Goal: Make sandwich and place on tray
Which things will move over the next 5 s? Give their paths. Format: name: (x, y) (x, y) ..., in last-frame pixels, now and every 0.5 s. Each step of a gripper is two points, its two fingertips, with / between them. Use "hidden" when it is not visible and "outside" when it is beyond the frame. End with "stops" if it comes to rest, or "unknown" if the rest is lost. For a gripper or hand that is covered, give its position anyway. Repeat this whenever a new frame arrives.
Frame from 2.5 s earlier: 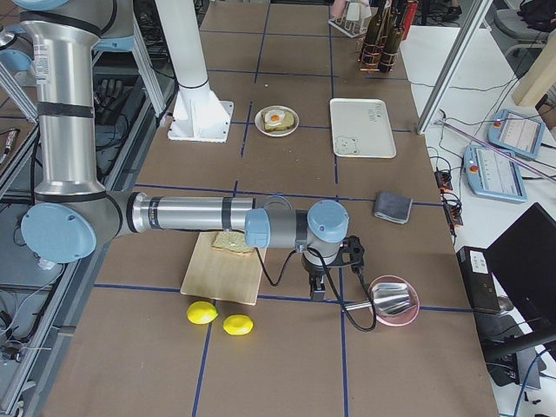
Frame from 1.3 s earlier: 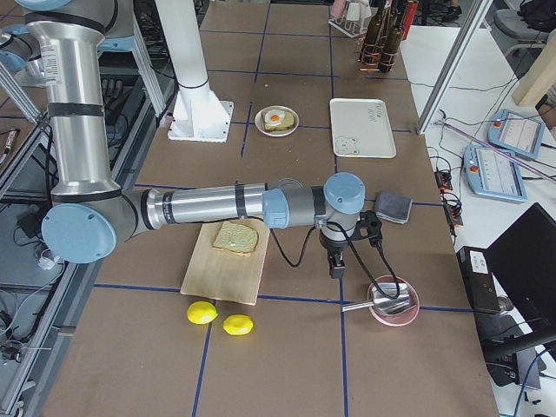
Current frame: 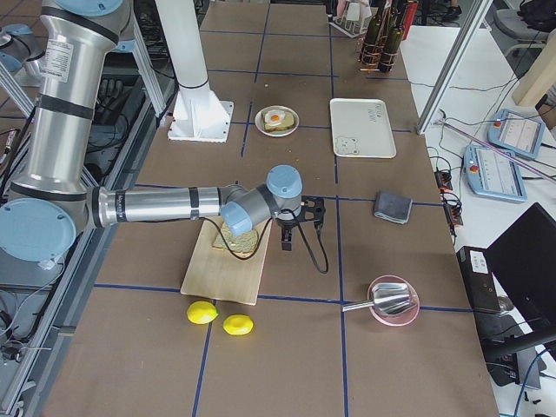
plain bread slice: (235, 238) (235, 238) (235, 238) (235, 238) (235, 238) (237, 235) (240, 231) (242, 228) (256, 197) (273, 159) (291, 121)
robot's right gripper: (290, 220)/(289, 246) (253, 228)/(249, 253) (237, 234)/(232, 258) (231, 236)/(227, 258) (229, 241)/(226, 260) (230, 247)/(228, 259) (231, 247)/(231, 252) (234, 237)/(233, 240) (247, 212)/(247, 215) (276, 168)/(276, 170) (291, 121)/(291, 124)

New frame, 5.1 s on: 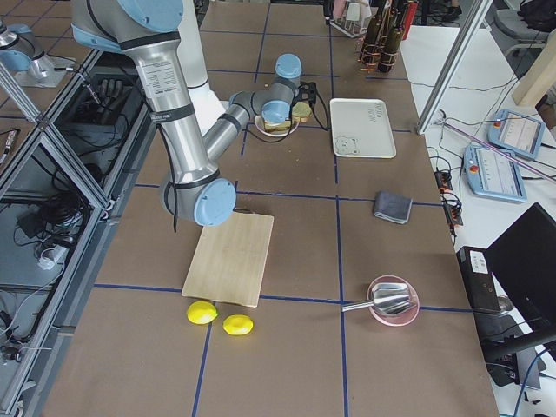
plain bread slice: (296, 109) (286, 112) (281, 114) stops
robot's left gripper: (330, 21)/(327, 25) (330, 21)/(327, 26) (330, 21)/(327, 26) (330, 21)/(327, 26) (327, 35)/(326, 39) (305, 62)/(305, 66) (285, 92)/(285, 95) (278, 103)/(279, 106) (273, 107)/(274, 110) stops
robot's right gripper: (287, 115)/(287, 117) (278, 115)/(278, 117) (272, 119)/(272, 121) (276, 111)/(276, 124) (299, 113)/(296, 130) (315, 131)/(315, 149) (323, 155)/(326, 175) (323, 163)/(327, 185) stops

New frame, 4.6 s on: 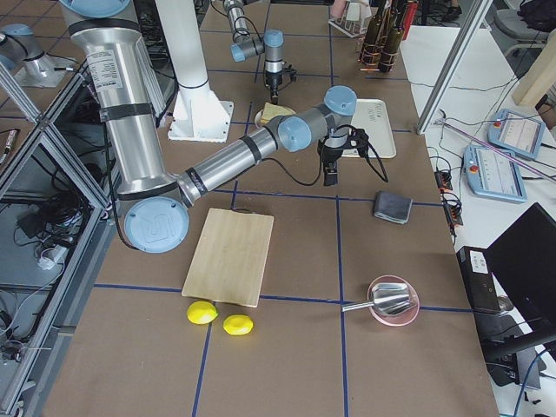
plain bread slice: (277, 115) (277, 115) (283, 109) (303, 104) (334, 104) (358, 105) (361, 112) (365, 118) stops
white plate with toast and egg: (277, 121) (277, 121) (283, 116) (302, 111) (333, 110) (355, 111) (358, 117) (362, 124) stops
robot's left gripper: (273, 109)/(274, 111) (273, 110)/(274, 111) (276, 106)/(276, 106) (295, 93)/(295, 93) (324, 94)/(324, 94) (340, 103)/(341, 103) (346, 111)/(347, 111) (342, 112)/(345, 113) (330, 93)/(341, 94) (328, 63)/(335, 67) (334, 31)/(334, 40)
robot's right gripper: (323, 162)/(327, 184) (323, 163)/(326, 185) (323, 165)/(326, 187) (326, 185)/(331, 208) (330, 217)/(339, 242) (331, 230)/(339, 257) (332, 230)/(339, 258) (332, 230)/(338, 258) (332, 230)/(338, 258) (330, 233)/(335, 262) (322, 245)/(324, 276)

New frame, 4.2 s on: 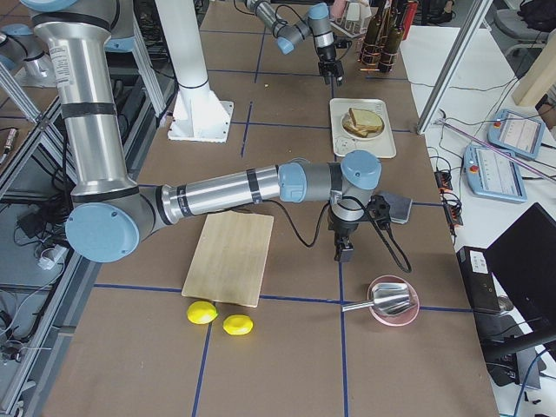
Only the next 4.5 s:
robot's left gripper: (328, 83)/(338, 84) (330, 53)/(335, 58) (335, 21)/(334, 30) outside/(331, 2) outside outside outside stops
robot's right gripper: (332, 231)/(338, 258) (327, 237)/(332, 266) (318, 248)/(319, 279) (311, 253)/(311, 285) (311, 252)/(311, 283) (310, 254)/(310, 286) (307, 258)/(306, 290) (298, 264)/(296, 296) (294, 267)/(291, 299) (294, 267)/(291, 299)

